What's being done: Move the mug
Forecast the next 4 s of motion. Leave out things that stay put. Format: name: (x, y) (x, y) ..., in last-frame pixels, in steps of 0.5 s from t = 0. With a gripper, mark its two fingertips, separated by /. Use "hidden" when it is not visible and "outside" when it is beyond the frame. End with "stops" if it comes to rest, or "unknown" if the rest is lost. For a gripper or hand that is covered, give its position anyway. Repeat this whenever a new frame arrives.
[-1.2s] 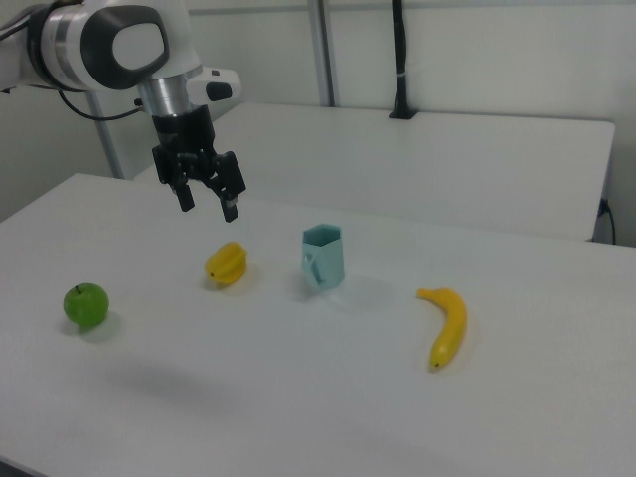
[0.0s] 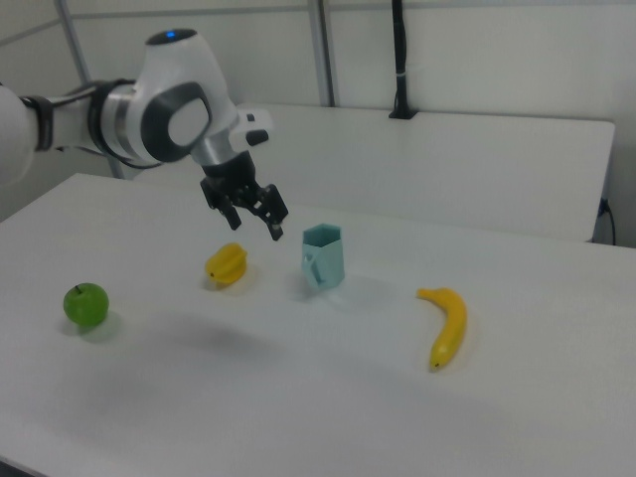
light blue mug: (323, 256) (323, 256) (323, 256) (324, 255) (296, 258) (252, 294) (229, 313) stops
gripper: (277, 236)/(239, 228) (308, 262)/(272, 254) (318, 272)/(291, 266) (314, 274)/(304, 272) (291, 275)/(280, 272) (225, 320)/(214, 317) (220, 333)/(199, 326) (214, 330)/(176, 323) (198, 241)/(162, 234)

